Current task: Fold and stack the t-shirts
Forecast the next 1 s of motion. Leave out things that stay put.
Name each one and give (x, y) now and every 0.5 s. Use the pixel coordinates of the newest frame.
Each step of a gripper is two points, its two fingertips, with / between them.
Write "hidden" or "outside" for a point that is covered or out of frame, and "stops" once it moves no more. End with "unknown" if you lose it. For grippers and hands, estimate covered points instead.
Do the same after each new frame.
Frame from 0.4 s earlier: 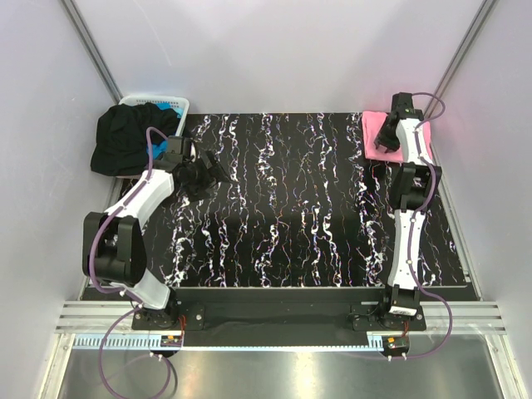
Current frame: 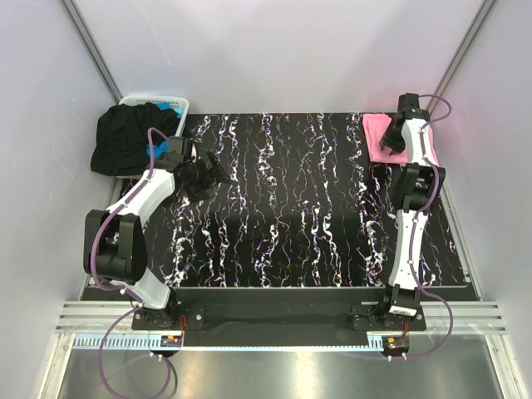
robot's right gripper: (383, 150)/(390, 153) (373, 146)/(380, 149) (379, 122)/(389, 125)

